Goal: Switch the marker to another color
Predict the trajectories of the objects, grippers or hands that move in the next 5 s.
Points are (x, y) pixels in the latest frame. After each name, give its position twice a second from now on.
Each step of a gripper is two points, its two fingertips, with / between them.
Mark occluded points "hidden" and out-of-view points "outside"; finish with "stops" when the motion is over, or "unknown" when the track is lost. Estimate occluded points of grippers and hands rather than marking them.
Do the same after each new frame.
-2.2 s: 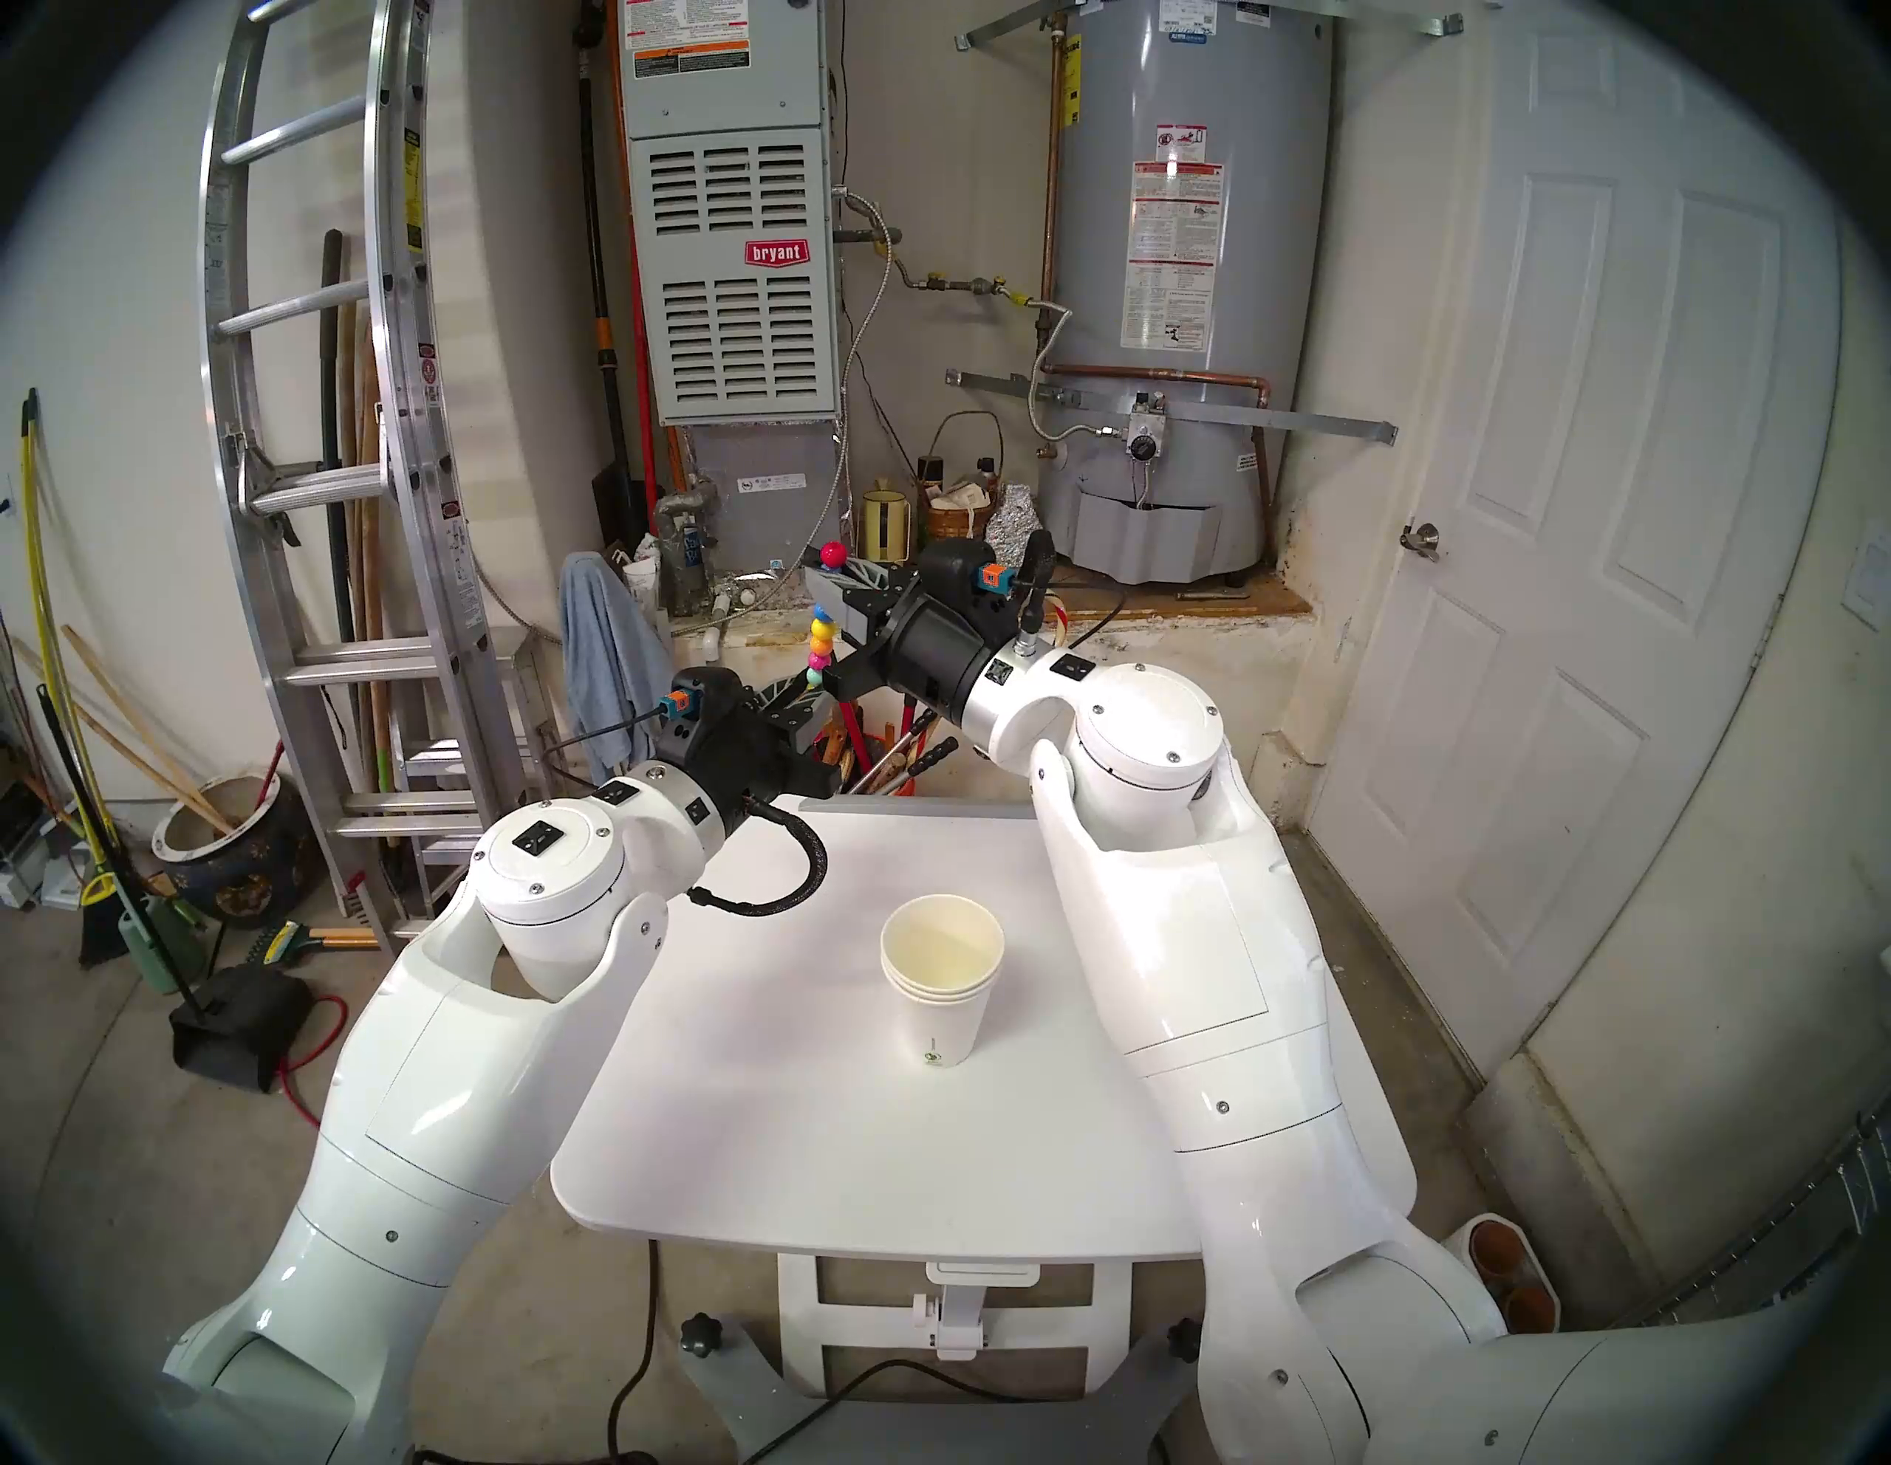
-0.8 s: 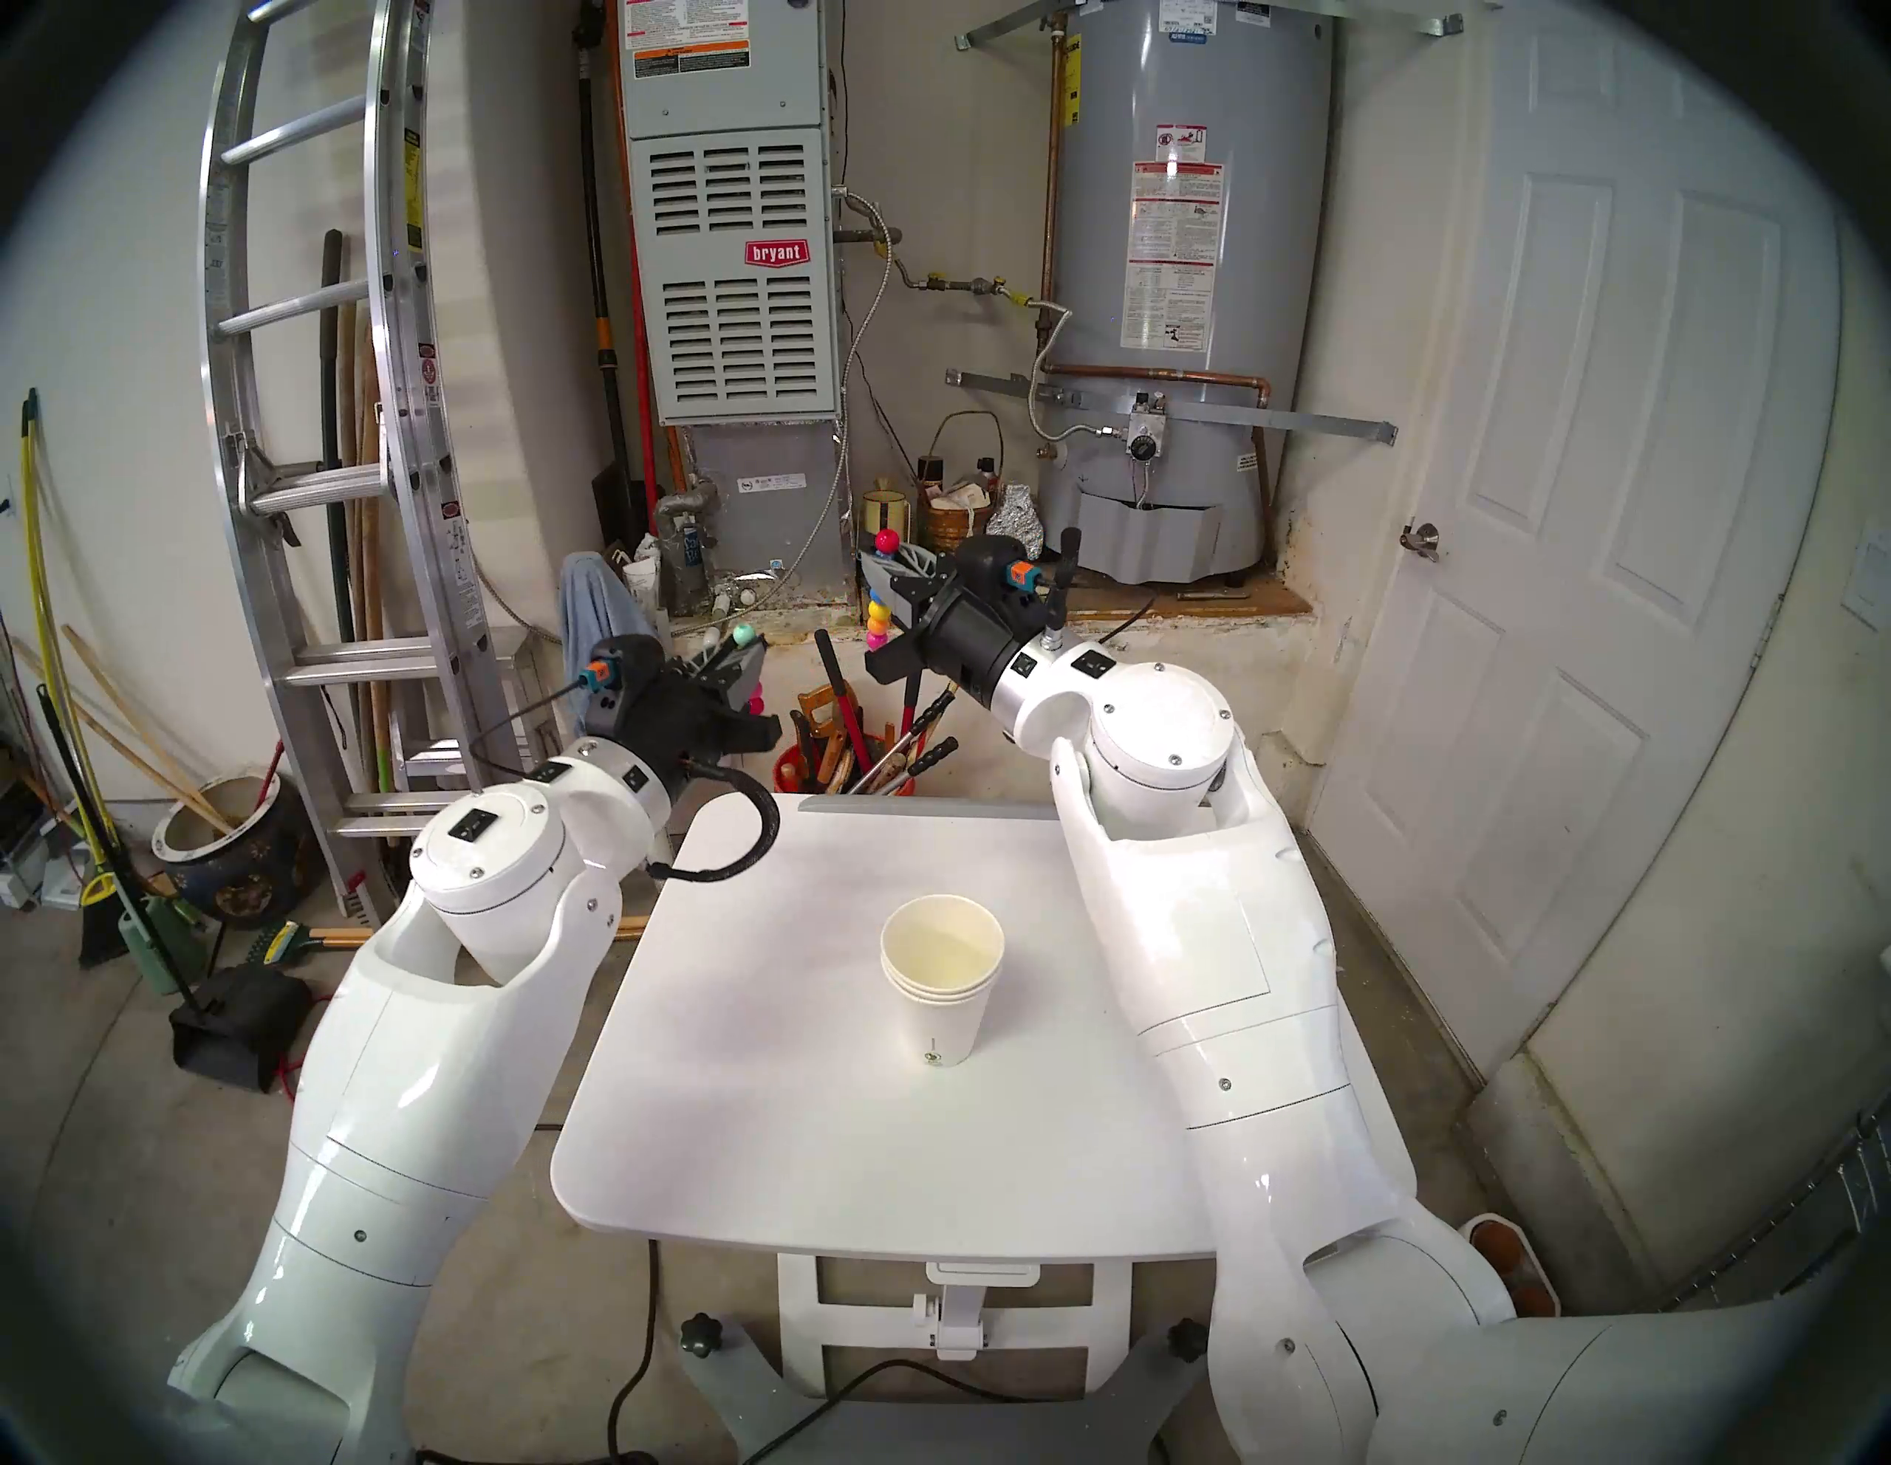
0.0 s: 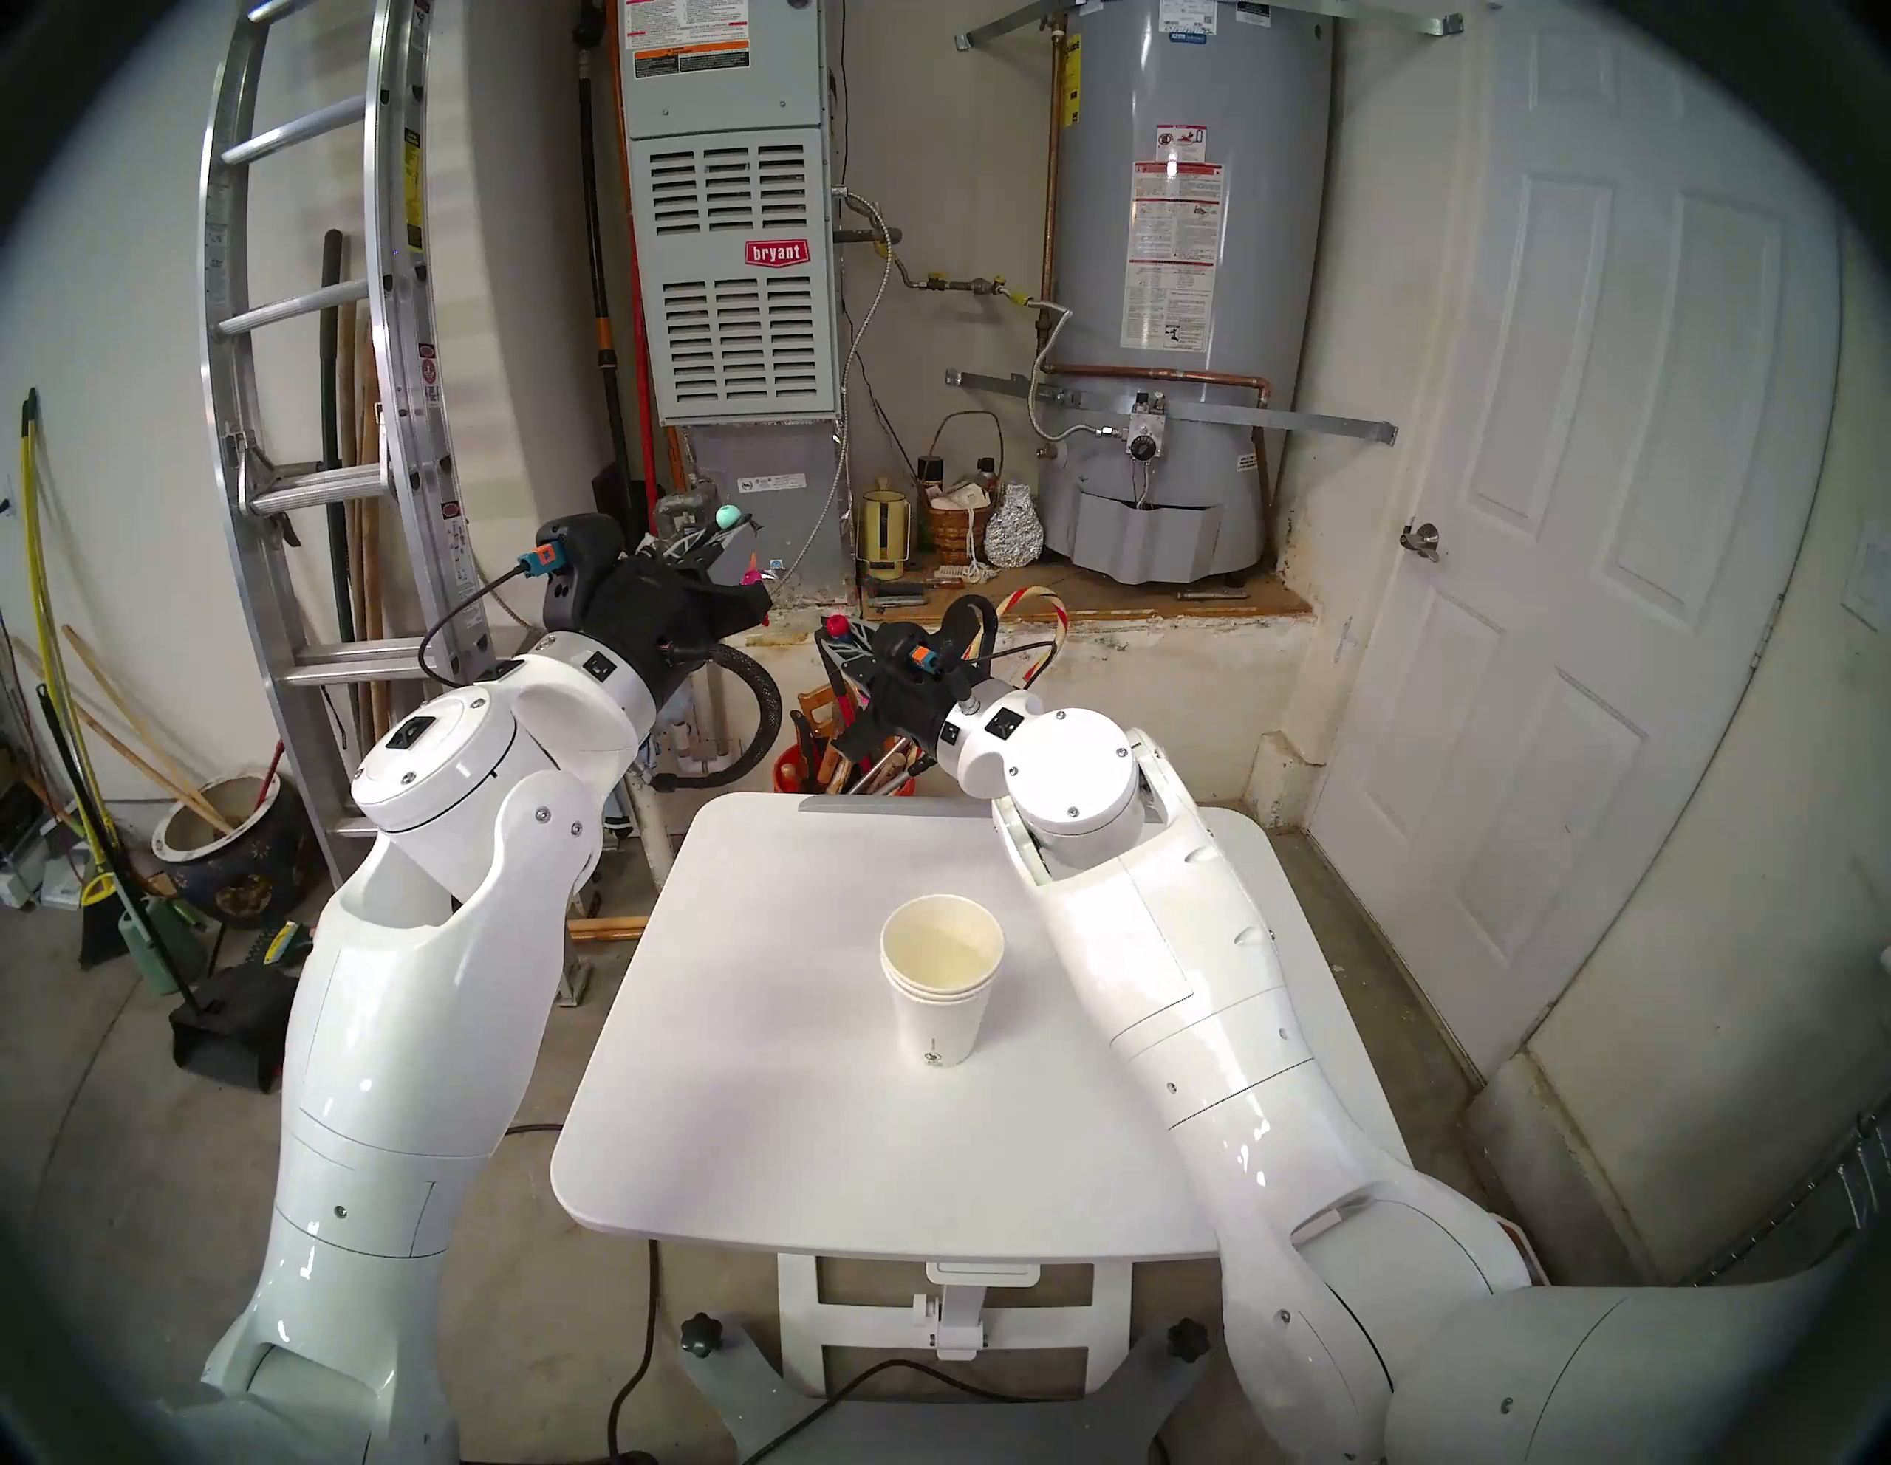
beaded marker section with teal cap: (739, 546) (774, 546) stops
robot's left gripper: (733, 519)/(747, 517) (769, 521)/(784, 519) stops

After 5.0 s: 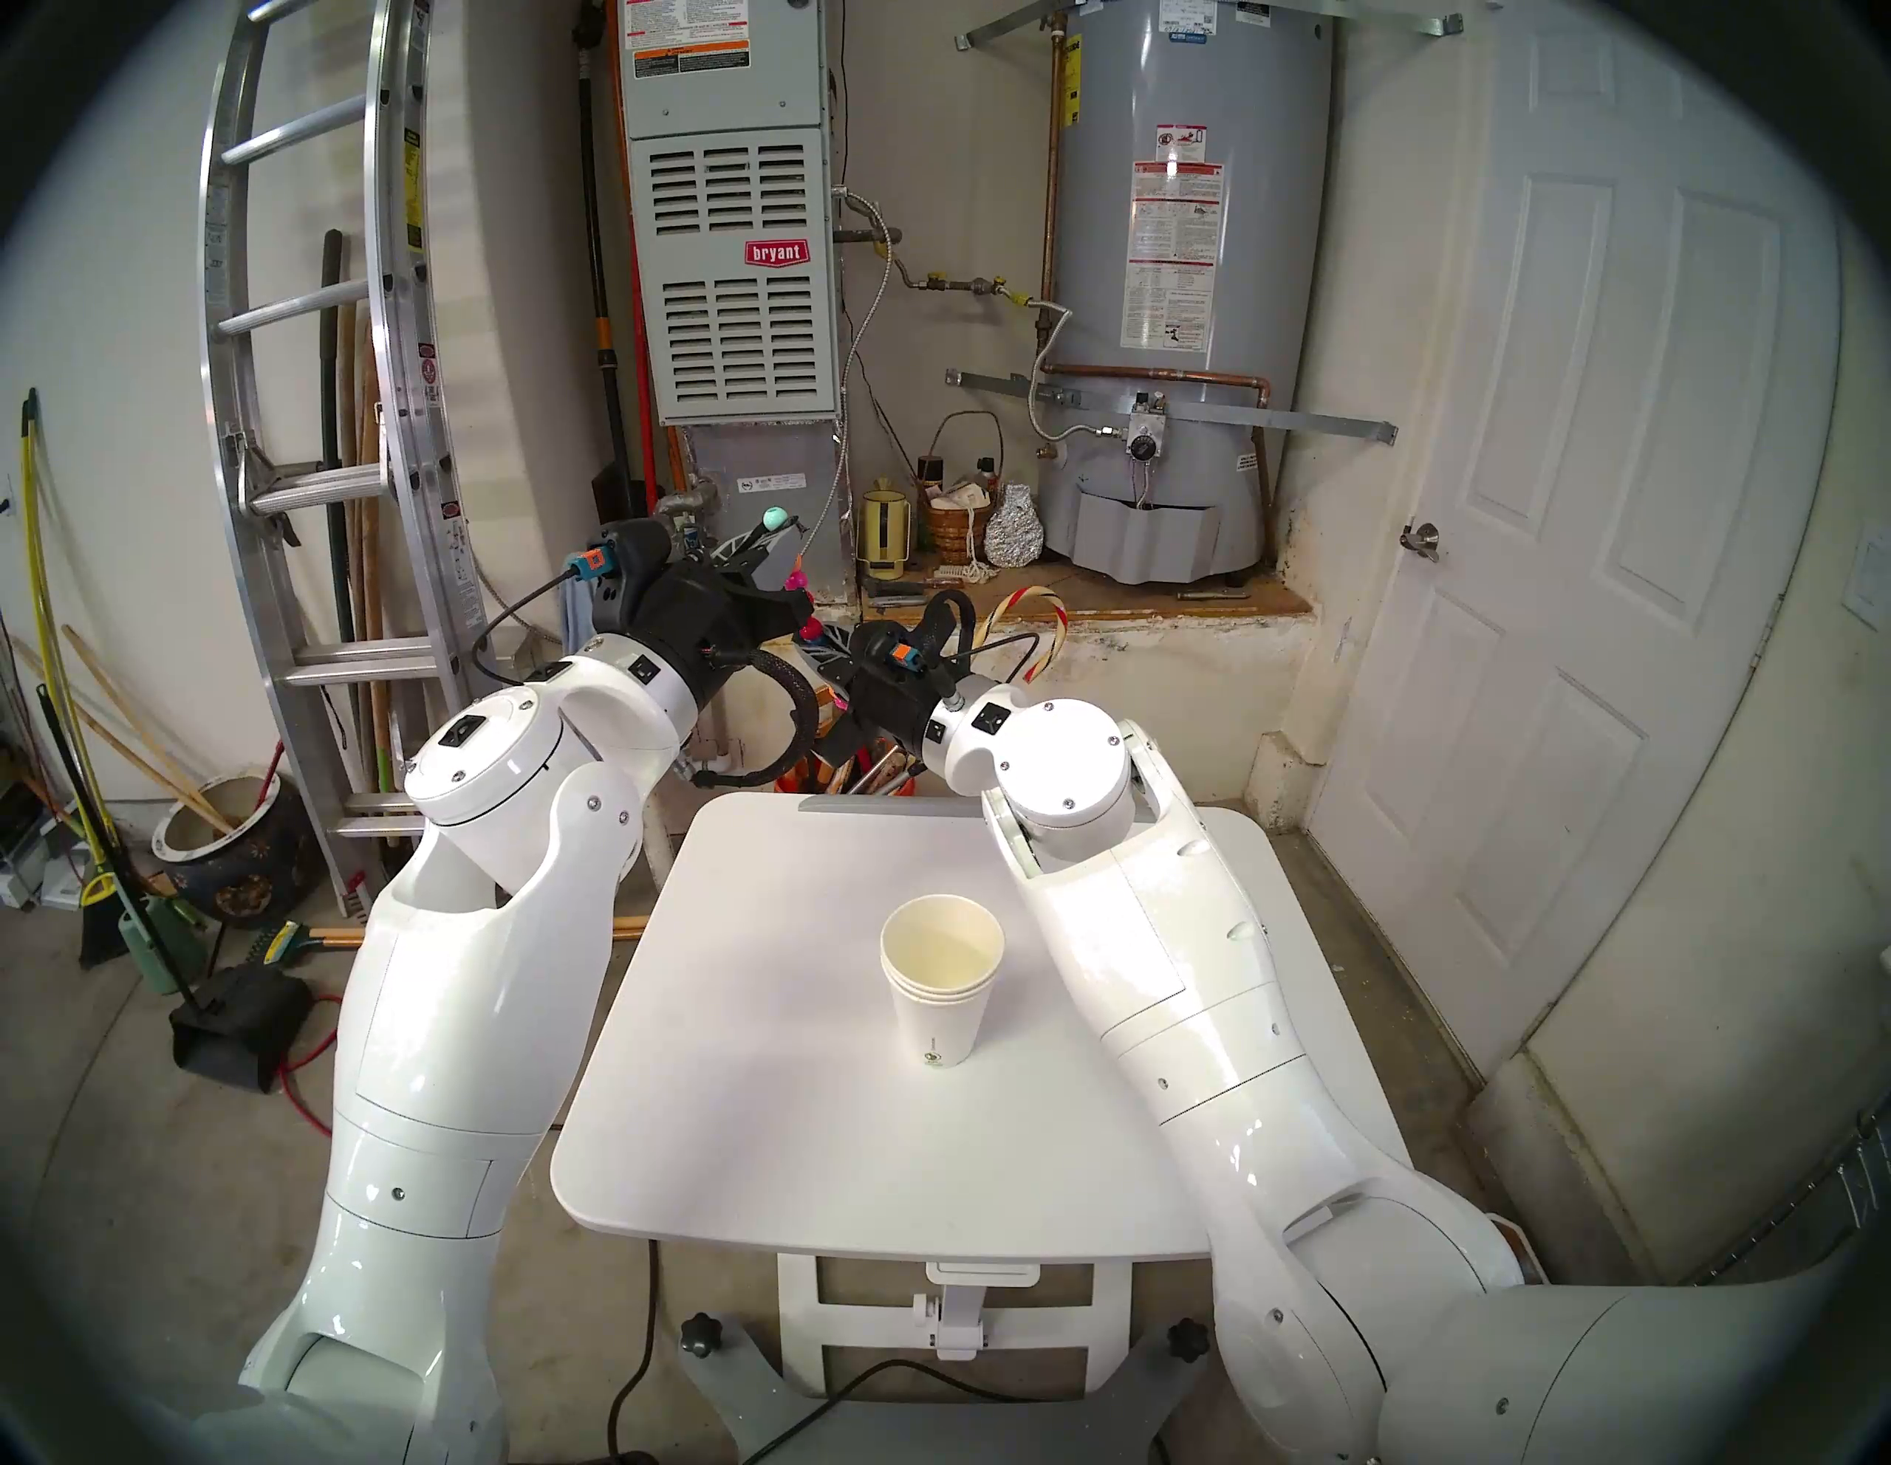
beaded marker section with teal cap: (786, 549) (787, 551) (790, 555) (803, 565) (820, 578) (819, 582) (814, 583) (809, 584) stops
robot's left gripper: (780, 520)/(794, 519) (781, 520)/(795, 518) (782, 525)/(796, 524) (805, 534)/(819, 534) (818, 542)/(833, 544) (815, 556)/(830, 558) (794, 557)/(808, 558) stops

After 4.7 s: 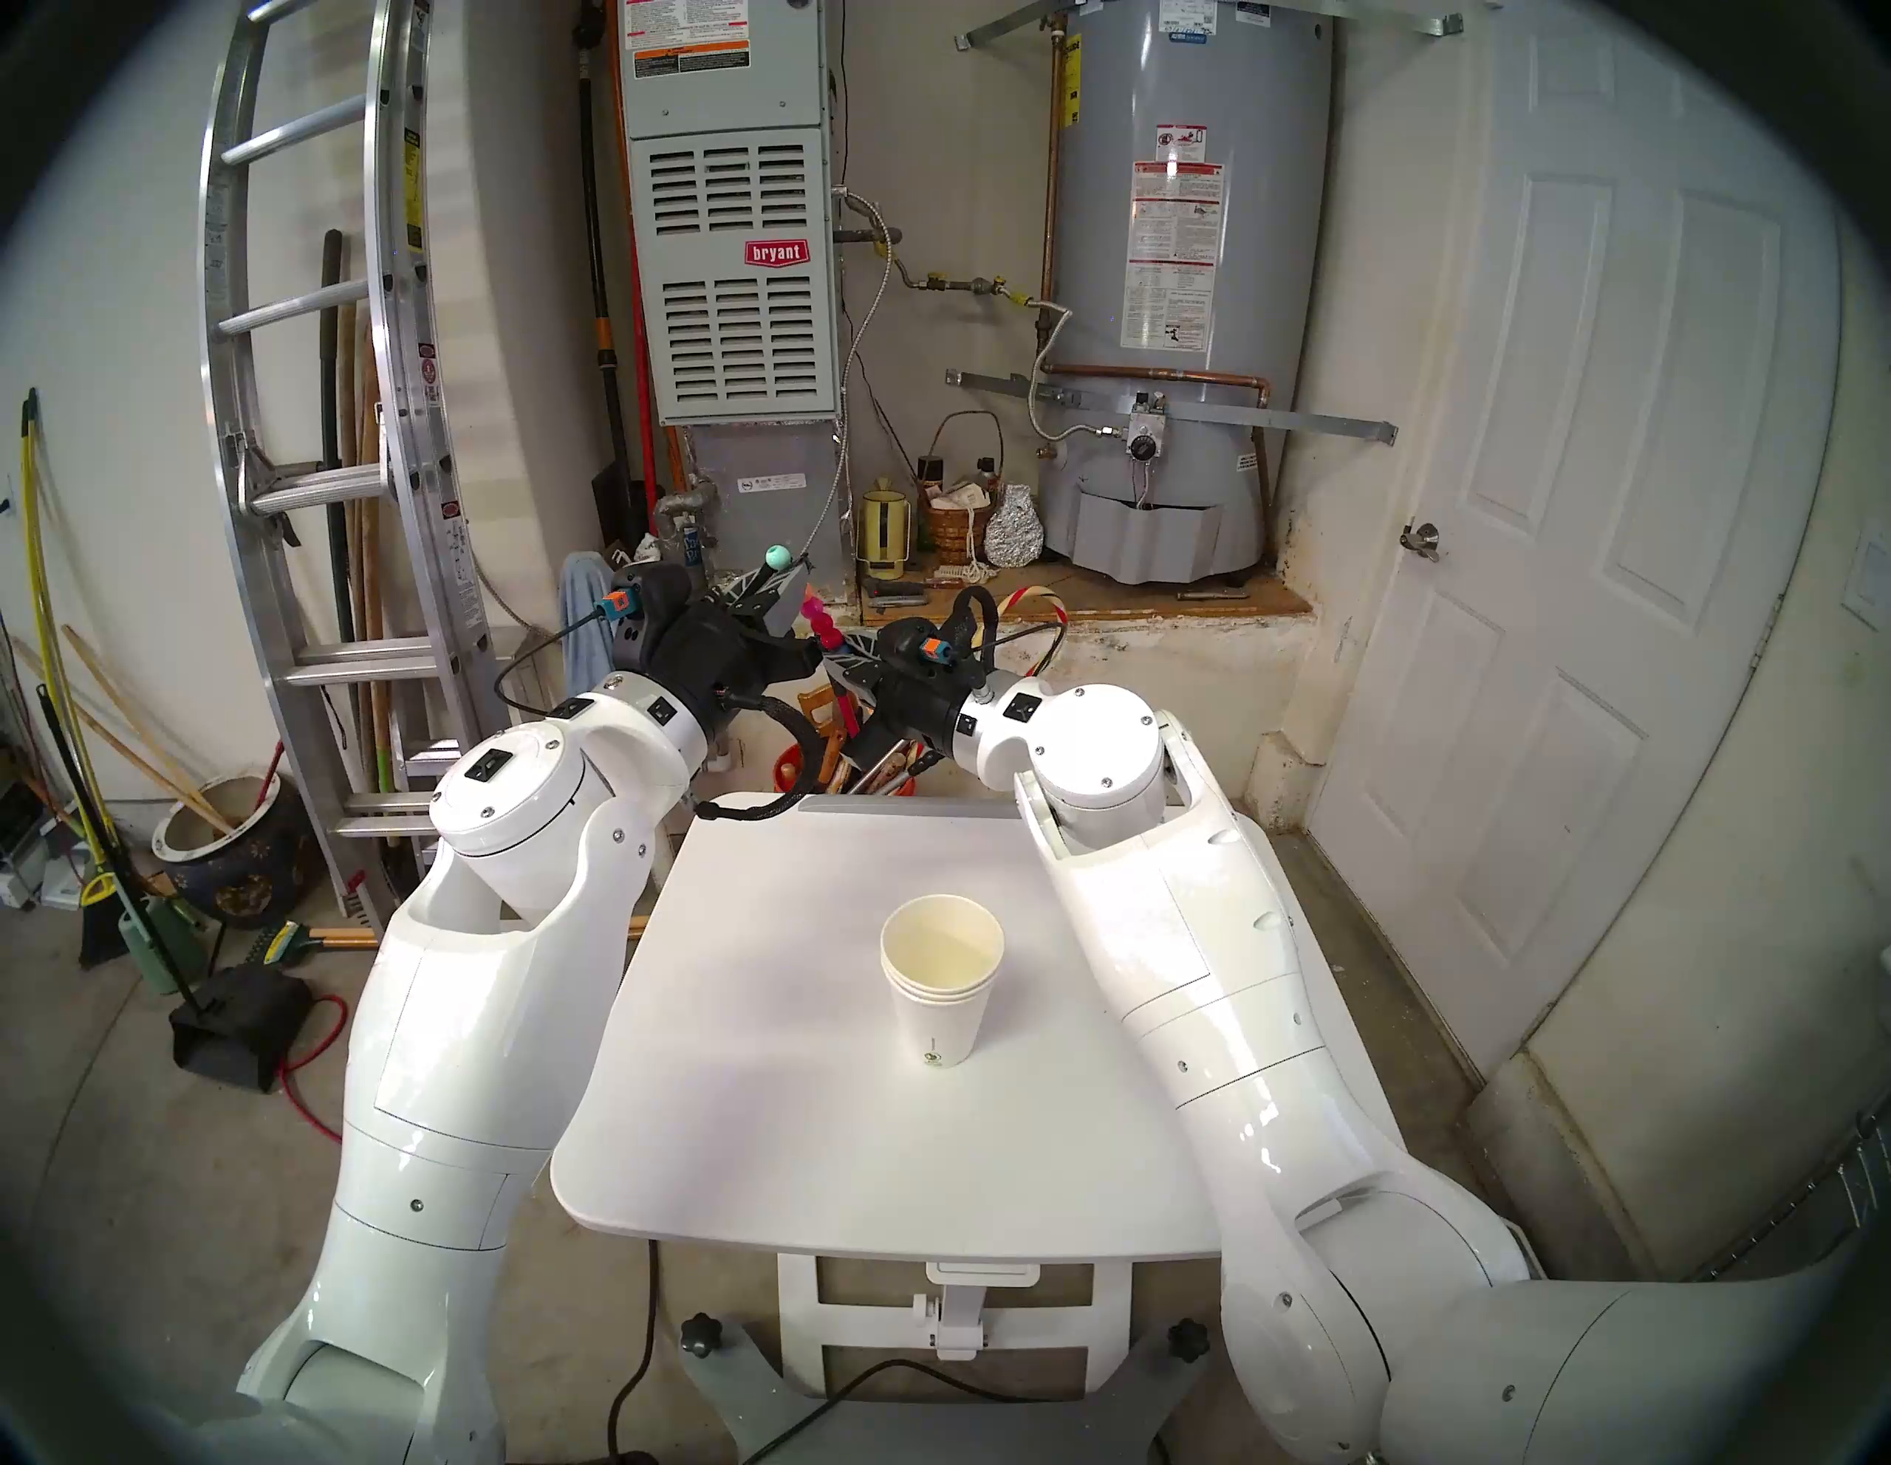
beaded marker section with teal cap: (798, 588) (795, 576) (792, 564) (792, 558) (847, 532) (943, 513) (972, 557) (1002, 600) (995, 669) (979, 745) (963, 821)
multicolored beaded marker body: (845, 679) (840, 669) (834, 658) (833, 654) (873, 632) (941, 621) (959, 674) (977, 728) (972, 791) (962, 857) (951, 923)
robot's left gripper: (790, 561)/(804, 562) (796, 556)/(809, 556) (799, 559)/(812, 558) (765, 574)/(849, 568) (696, 533)/(780, 516) (640, 578)/(725, 561) (615, 602)/(700, 586) (614, 608)/(698, 595) (629, 608)/(713, 595) stops
robot's right gripper: (820, 637)/(816, 641) (816, 635)/(813, 639) (815, 631)/(812, 635) (798, 597)/(794, 601) (839, 596)/(835, 600) (955, 512)/(950, 514) (944, 560)/(939, 562) (965, 668)/(961, 671) (954, 761)/(949, 765) (951, 833)/(946, 837) (933, 886)/(928, 890)

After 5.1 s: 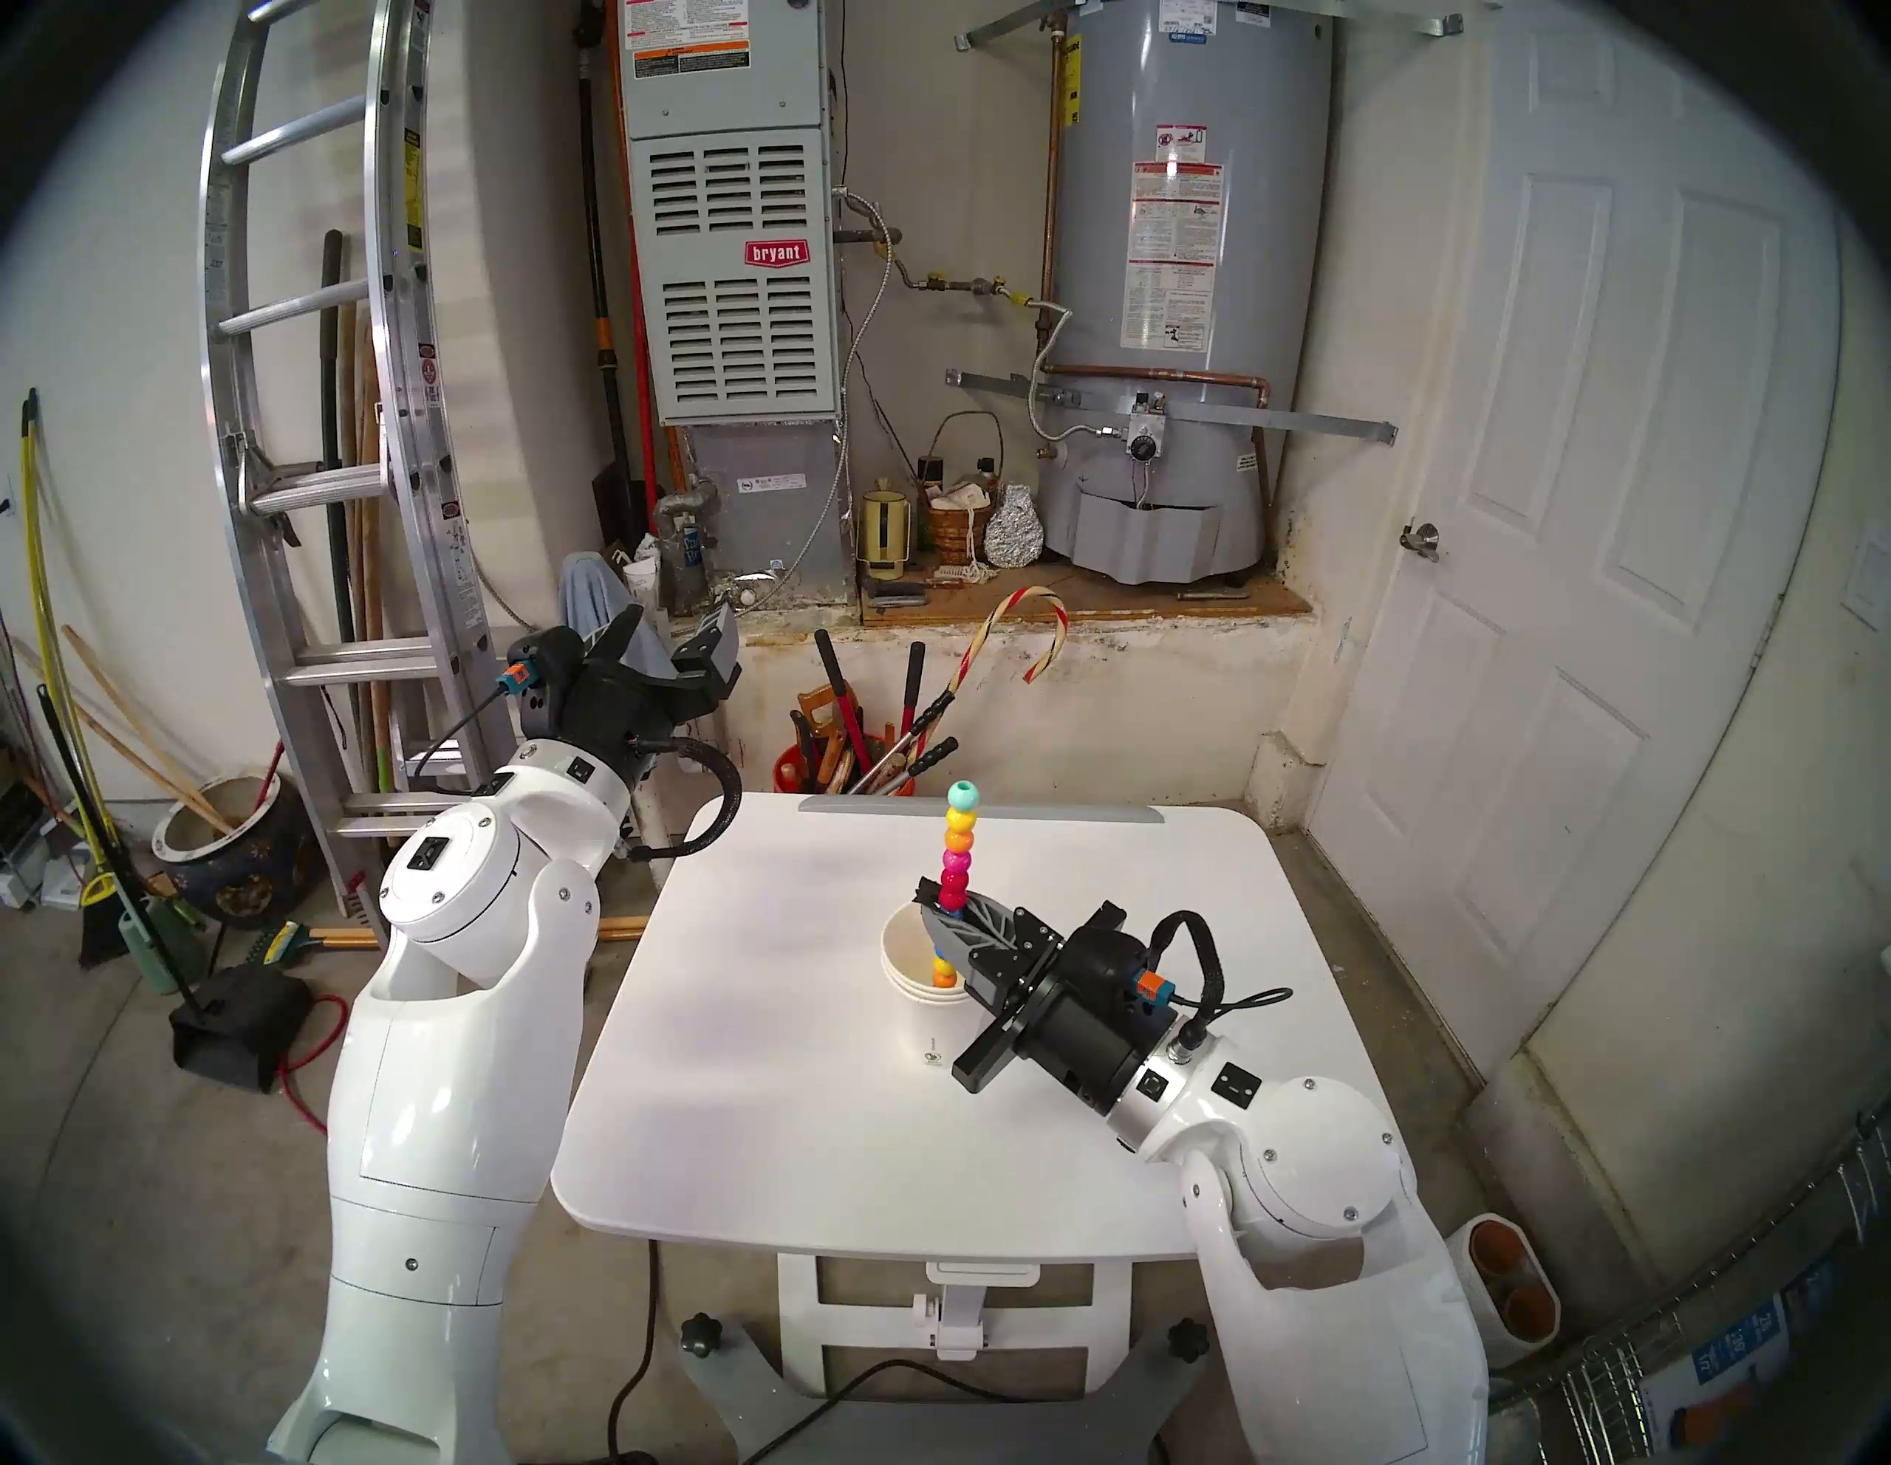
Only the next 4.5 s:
beaded marker section with teal cap: (960, 836) (966, 877) (972, 919) (978, 960) (973, 965) (951, 974) (948, 969) (961, 969) stops
multicolored beaded marker body: (949, 936) (948, 957) (947, 978) (945, 998) stops
robot's left gripper: (639, 607)/(722, 595) (637, 611)/(720, 598) (639, 611)/(721, 598) (641, 611)/(724, 600) (642, 611)/(725, 599) (641, 608)/(725, 596) (664, 600)/(752, 590) (682, 605)/(776, 595) (659, 615)/(755, 601) (641, 619)/(738, 603)
robot's right gripper: (928, 892)/(923, 896) (919, 874)/(914, 878) (927, 872)/(911, 884) (955, 853)/(887, 908) (964, 834)/(904, 881) (1033, 752)/(944, 814) (1190, 681)/(1094, 710) (1263, 689)/(1170, 694) (1311, 692)/(1219, 682) (1316, 671)/(1223, 656)

